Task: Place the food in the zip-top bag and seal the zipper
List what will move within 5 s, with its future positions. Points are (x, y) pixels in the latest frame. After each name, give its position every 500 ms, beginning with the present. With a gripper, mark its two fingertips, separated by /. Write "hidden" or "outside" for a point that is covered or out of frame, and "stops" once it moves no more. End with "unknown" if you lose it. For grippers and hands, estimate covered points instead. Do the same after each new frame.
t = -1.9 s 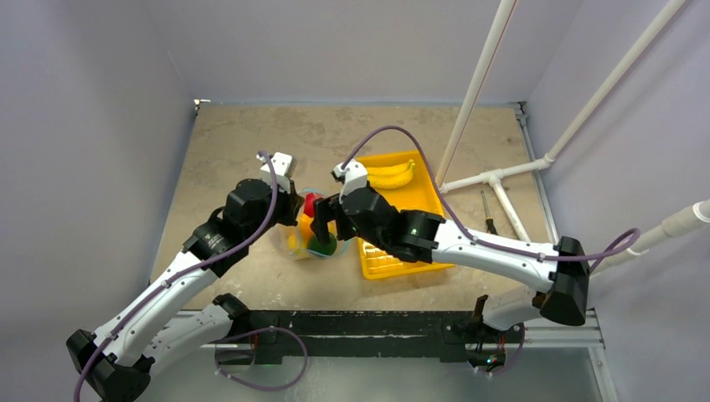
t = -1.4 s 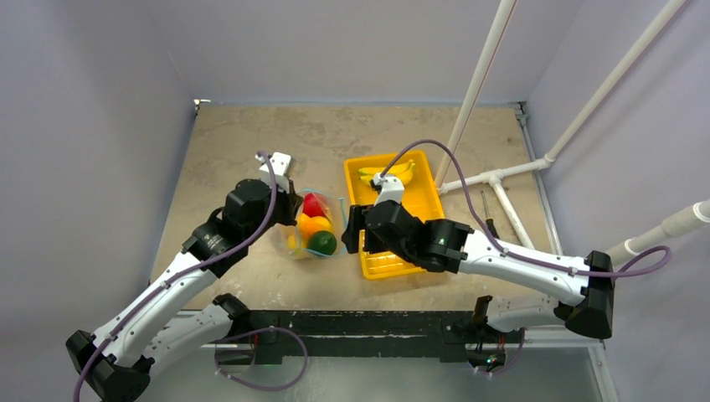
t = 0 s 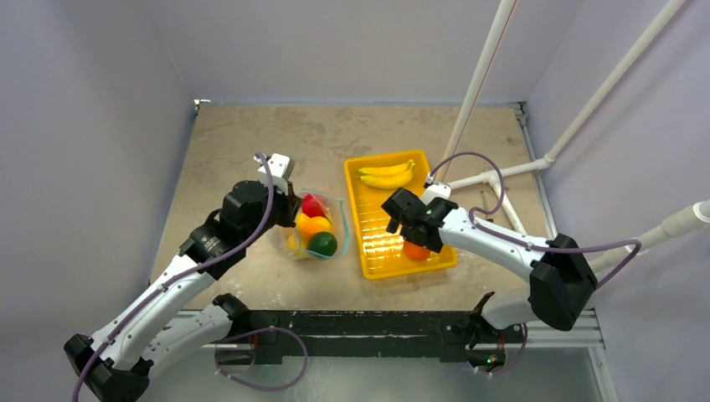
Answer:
orange fruit: (416, 248) (408, 246) (401, 245) (394, 242) (385, 233) (376, 216) (356, 217) (336, 220) (325, 220) (322, 217) (324, 214)
robot's right gripper: (399, 228)/(429, 241) (393, 229)/(423, 242) (386, 233)/(416, 243) (385, 243)/(408, 248) (365, 233)/(390, 238) (354, 210)/(379, 213) (325, 214)/(349, 209) (311, 221)/(335, 215) (301, 216)/(332, 210) (300, 211)/(332, 206) (310, 204)/(341, 202)

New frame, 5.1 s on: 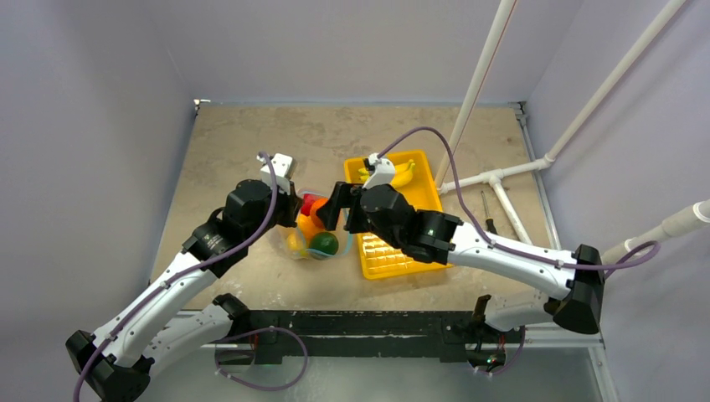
orange fruit: (325, 213) (325, 213) (325, 213) (325, 213) (321, 202) (320, 196) (318, 199) (314, 200) (309, 201) (304, 202) (300, 203)
red fruit: (312, 205) (312, 205) (312, 205) (312, 205) hidden (333, 201) hidden hidden hidden hidden (312, 208)
dark green fruit: (323, 244) (323, 244) (323, 244) (322, 244) (310, 241) (308, 241) (310, 243) (306, 242) (301, 243) (297, 244) (292, 245)
orange-yellow mango: (313, 228) (313, 228) (313, 228) (313, 228) (309, 222) (312, 220) (315, 222) (310, 222) (305, 222) (301, 223) (298, 224)
small yellow fruit: (296, 243) (296, 243) (296, 243) (296, 243) (314, 236) (333, 232) (334, 234) (328, 234) (323, 232) (319, 230) (315, 228)
robot's left gripper: (303, 200)/(303, 200) (303, 200)/(303, 200) (303, 200)/(303, 200) (303, 200)/(303, 200) (295, 196)/(295, 196) (277, 189)/(277, 189) (291, 201)/(291, 201) (281, 189)/(281, 189) (285, 195)/(285, 195) stops
robot's right gripper: (319, 210)/(348, 210) (335, 228)/(357, 230) (337, 233)/(352, 235) (338, 229)/(343, 229) (339, 216)/(339, 216) (335, 192)/(335, 192) (340, 202)/(340, 202) (332, 190)/(332, 190) (326, 198)/(326, 198) (334, 180)/(351, 182) (372, 179)/(395, 189)

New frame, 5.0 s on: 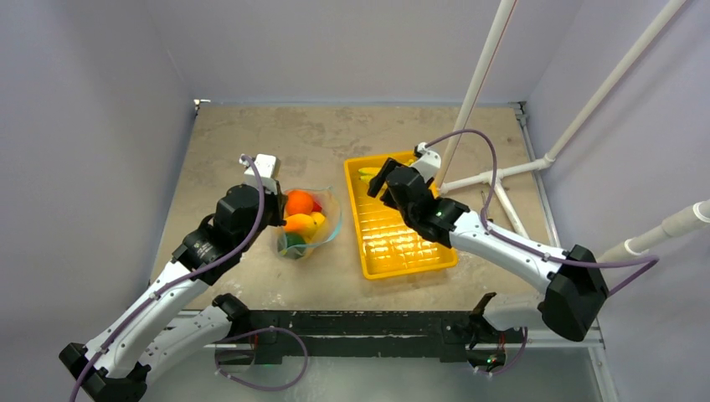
yellow banana bunch: (387, 174) (387, 174) (387, 174) (386, 175) (384, 175) (381, 173) (386, 162) (382, 160) (368, 163) (344, 175) (320, 200)
robot's right gripper: (373, 180)/(397, 190) (394, 177)/(415, 190) (394, 179)/(414, 192) (393, 174)/(411, 187) (391, 172)/(404, 182) (395, 175)/(397, 176) (400, 166)/(404, 169) (399, 156)/(404, 159) (379, 163)/(385, 164) (362, 163)/(369, 163) (338, 189)/(347, 190)

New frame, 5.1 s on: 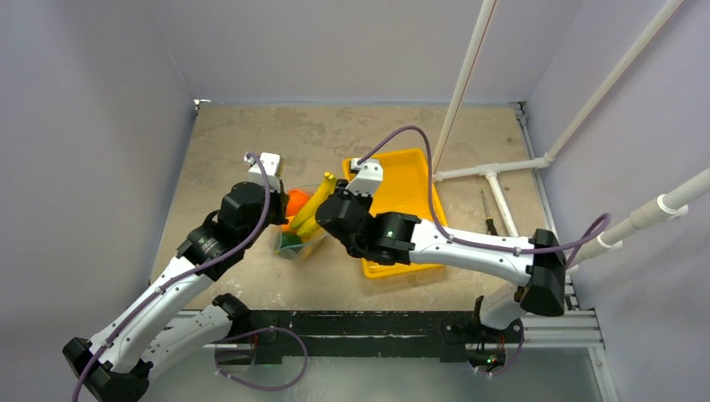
yellow banana bunch: (314, 208) (307, 218) (299, 224) (291, 229) (296, 227) (300, 226) (300, 224) (301, 223) (301, 222) stops
dark green fruit: (288, 245) (287, 249) (285, 250) (291, 253) (292, 251) (294, 249) (295, 248) (295, 248) (297, 247) (306, 243) (304, 244)
robot's right gripper: (333, 196)/(342, 197) (323, 211)/(331, 212) (307, 217)/(316, 217) (307, 217)/(315, 218) (306, 214)/(324, 216) (305, 200)/(327, 203) (324, 215)/(346, 217) (326, 224)/(343, 226) (332, 222)/(332, 222) (331, 202)/(331, 202) (318, 196)/(318, 196)

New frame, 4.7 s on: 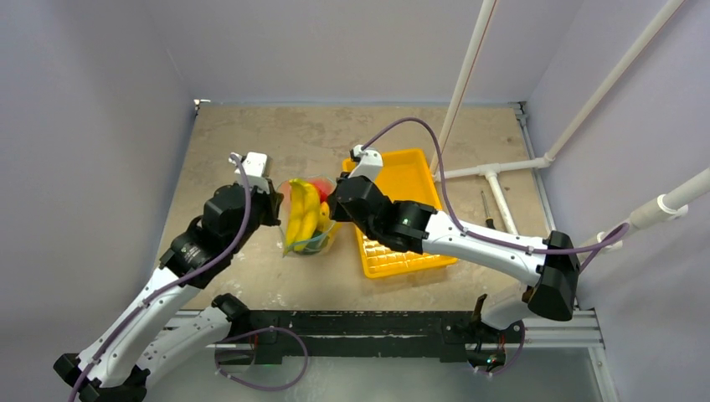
orange fruit: (293, 195) (295, 202) (296, 208) (295, 209) (295, 209) (293, 209) (290, 208) (289, 209) (291, 211) stops
yellow banana bunch: (302, 212) (304, 220) (306, 228) stops
clear zip-top bag: (306, 217) (305, 222) (304, 227) stops
dark green fruit: (308, 241) (302, 246) (295, 251) stops
robot's left gripper: (281, 194)/(281, 194) (291, 200)/(291, 200) (288, 208)/(288, 208) (284, 207)/(284, 207) (284, 207)/(284, 207) (284, 207)/(284, 207) (287, 209)/(287, 209) stops
robot's right gripper: (328, 197)/(328, 197) (315, 199)/(315, 199) (323, 211)/(328, 211) (320, 198)/(330, 198) (303, 209)/(317, 207) (296, 226)/(316, 222) (295, 220)/(309, 218) (300, 218)/(317, 216) (311, 201)/(332, 201) (325, 222)/(343, 222) (318, 220)/(318, 220)

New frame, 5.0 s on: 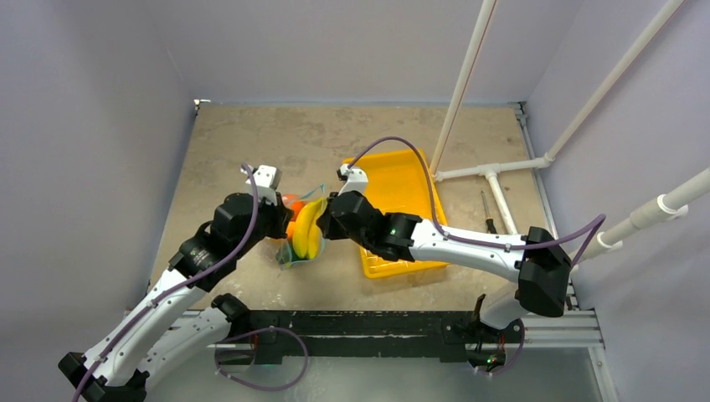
orange fruit: (296, 211) (301, 211) (304, 213) (306, 215) (309, 218) stops
yellow banana bunch: (308, 228) (318, 221) (318, 221) (317, 222) (321, 227) (326, 234) (325, 239) (325, 239) (324, 239) (320, 237) (318, 234)
clear zip-top bag: (302, 228) (317, 230) (319, 230) (318, 231) (319, 234) (320, 238) (319, 242) (319, 242) (319, 242) (317, 241) (315, 238)
dark green fruit: (291, 253) (323, 257) (327, 259) (327, 260) (325, 263) (320, 268) (314, 269) (314, 269) hidden hidden hidden
orange-yellow mango: (298, 231) hidden hidden (307, 240) (310, 242) (312, 244) (311, 244) (311, 244) (311, 244) (308, 242) hidden
robot's left gripper: (293, 211)/(293, 211) (314, 222)/(314, 222) (316, 226)/(316, 226) (307, 224)/(307, 224) (307, 224)/(307, 224) stops
robot's right gripper: (318, 220)/(318, 220) (309, 211)/(309, 211) (302, 206)/(302, 206) (302, 210)/(303, 210) (304, 205)/(321, 203) (322, 237)/(344, 235) (328, 259)/(354, 259) (319, 280)/(348, 279) (292, 270)/(325, 270) (295, 269)/(318, 270) (297, 257)/(317, 258)

